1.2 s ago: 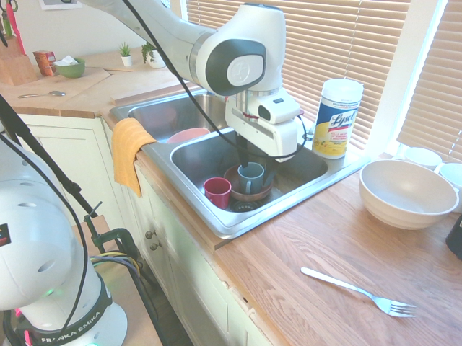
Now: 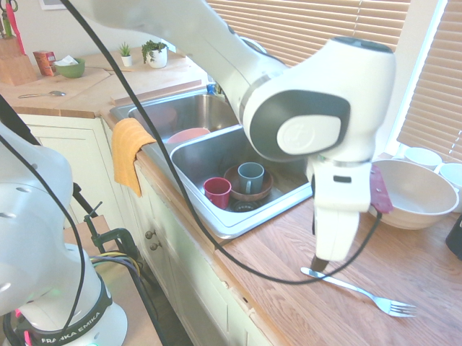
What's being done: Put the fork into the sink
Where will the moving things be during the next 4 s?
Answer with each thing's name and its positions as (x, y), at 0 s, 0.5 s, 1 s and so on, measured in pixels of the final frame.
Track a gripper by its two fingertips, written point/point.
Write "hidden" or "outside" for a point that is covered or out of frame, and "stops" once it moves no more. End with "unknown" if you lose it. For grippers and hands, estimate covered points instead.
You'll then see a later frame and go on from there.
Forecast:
silver fork: (359, 291) (359, 291) (359, 291) (359, 287) (359, 278) (321, 205) (278, 146) (269, 172) (259, 197)
robot gripper: (318, 244)/(315, 275) (335, 256)/(334, 288) (352, 267)/(353, 301) (350, 276)/(351, 290) (353, 276)/(353, 283) (320, 204)/(321, 208) (281, 145)/(283, 148) (269, 171)/(272, 174) (258, 198)/(261, 201)

